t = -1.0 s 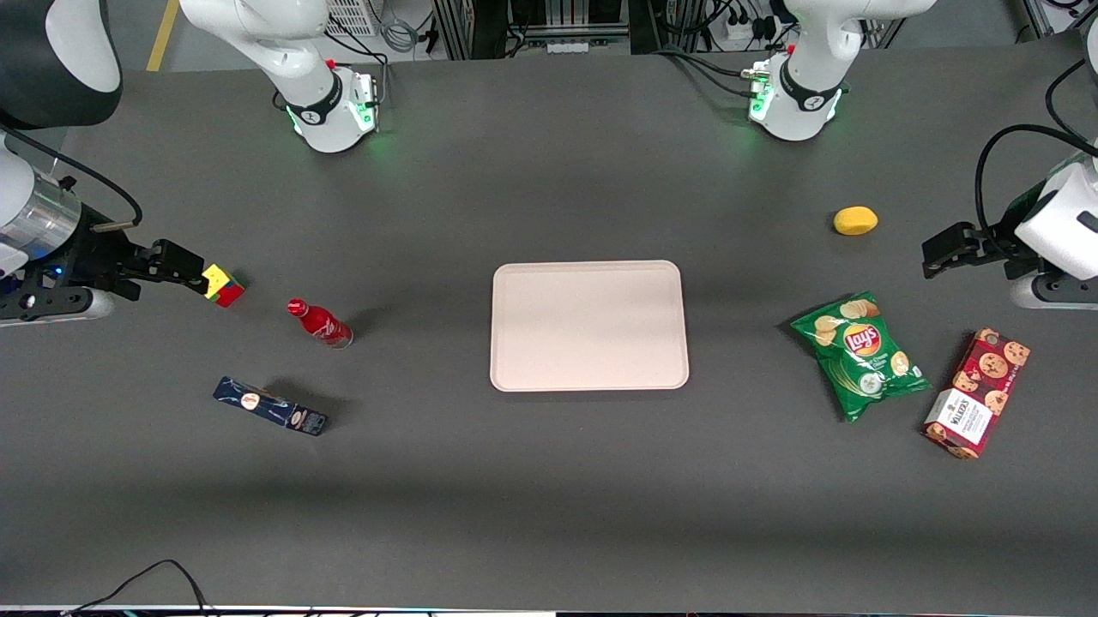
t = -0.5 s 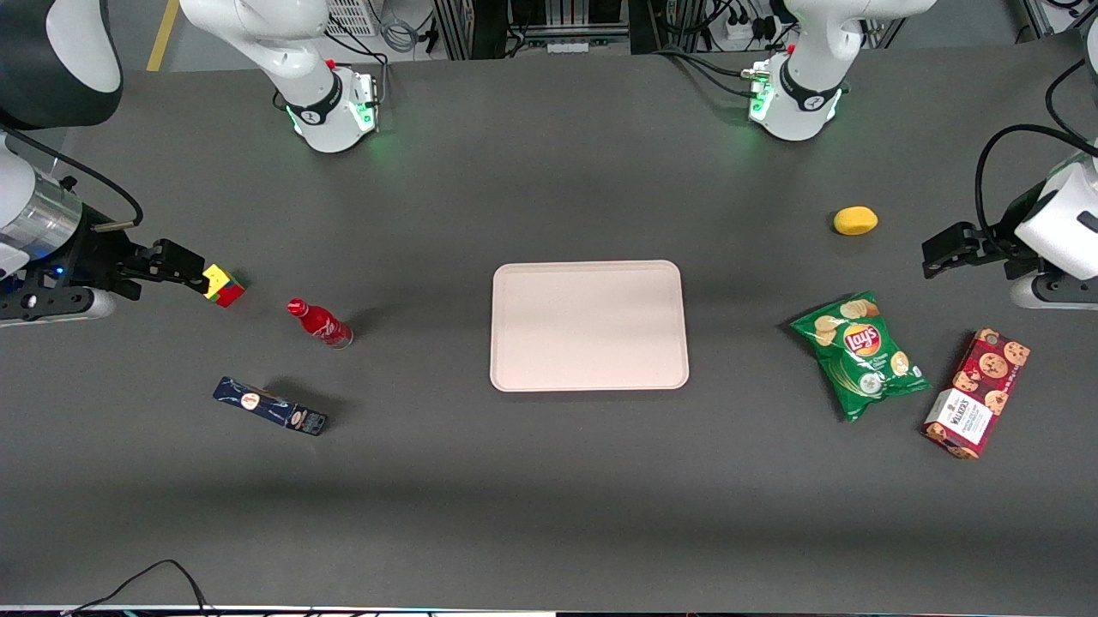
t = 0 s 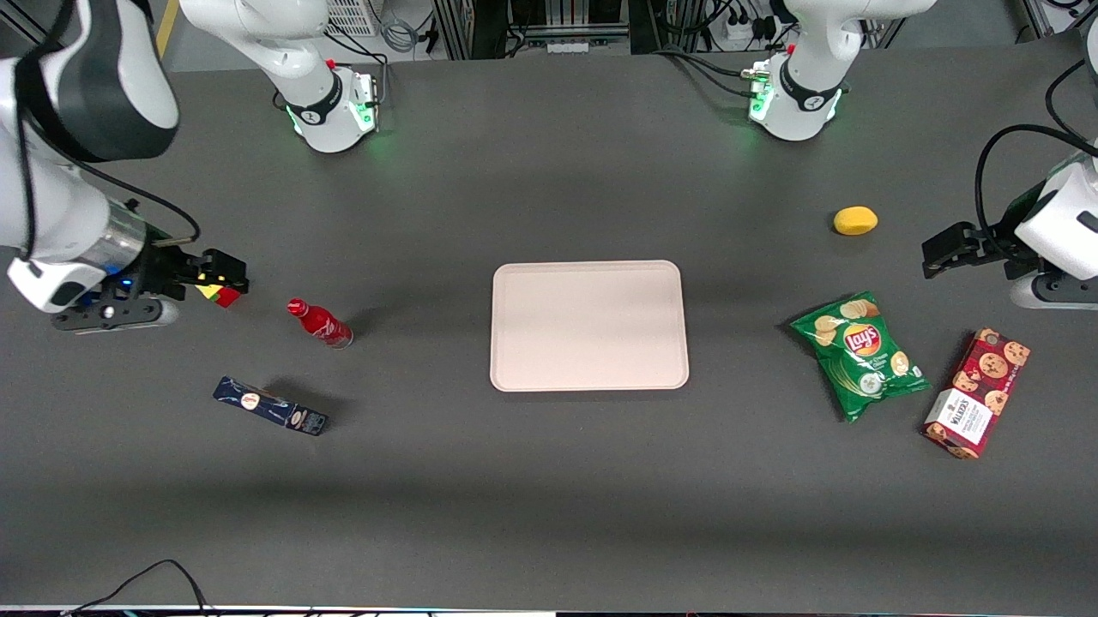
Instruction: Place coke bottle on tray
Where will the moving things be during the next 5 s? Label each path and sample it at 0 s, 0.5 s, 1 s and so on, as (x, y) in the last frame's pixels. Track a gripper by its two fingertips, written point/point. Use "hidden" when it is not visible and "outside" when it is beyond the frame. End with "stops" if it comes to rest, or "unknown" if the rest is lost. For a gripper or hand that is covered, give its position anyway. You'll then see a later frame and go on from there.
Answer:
red coke bottle: (321, 324) (321, 324) (321, 324) (321, 324) (321, 324) (321, 324) (321, 324) (321, 326) (313, 327) (307, 326) (347, 319)
gripper: (187, 295)/(245, 288) (240, 288)/(292, 282) (262, 300)/(311, 294) (267, 305)/(315, 299) (273, 310)/(319, 304) (287, 311)/(313, 307) (293, 311)/(309, 308) (292, 312)/(308, 310) (284, 313)/(301, 310) (278, 312)/(295, 309) (287, 309)/(305, 305)

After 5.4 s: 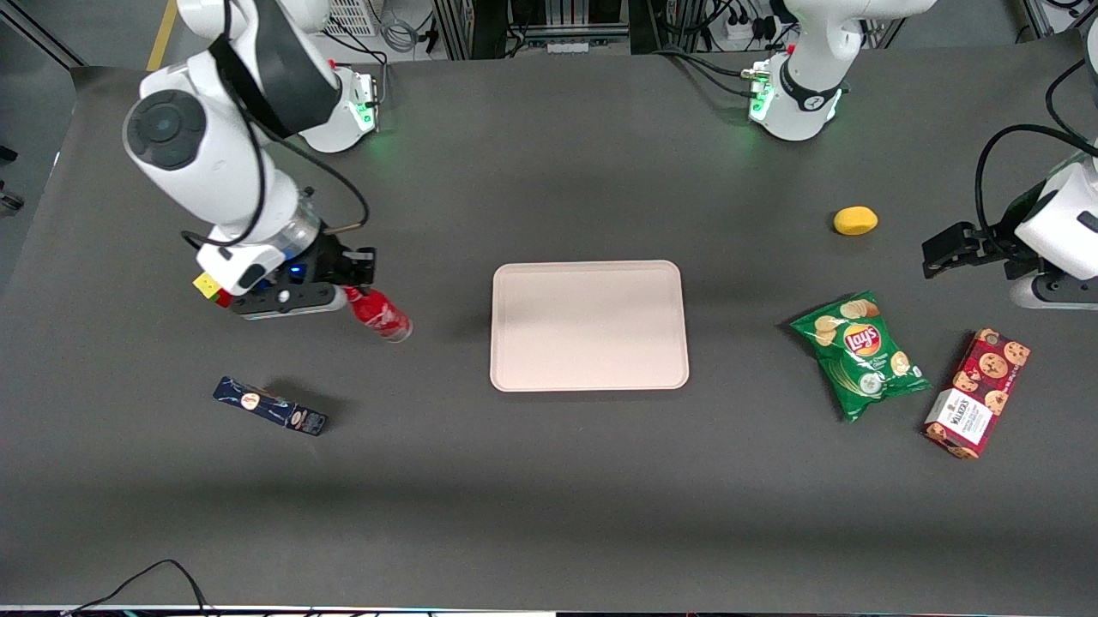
red coke bottle: (379, 314) (454, 308) (513, 306) (513, 315) stops
gripper: (352, 292)/(371, 289) (460, 277)/(480, 276) (504, 287)/(522, 288) (504, 303)/(521, 305) (508, 307)/(525, 308) (507, 308)/(527, 310) (488, 309)/(540, 315) (385, 314)/(442, 321) (255, 294)/(314, 296) (178, 266)/(234, 265) (167, 270)/(225, 269)

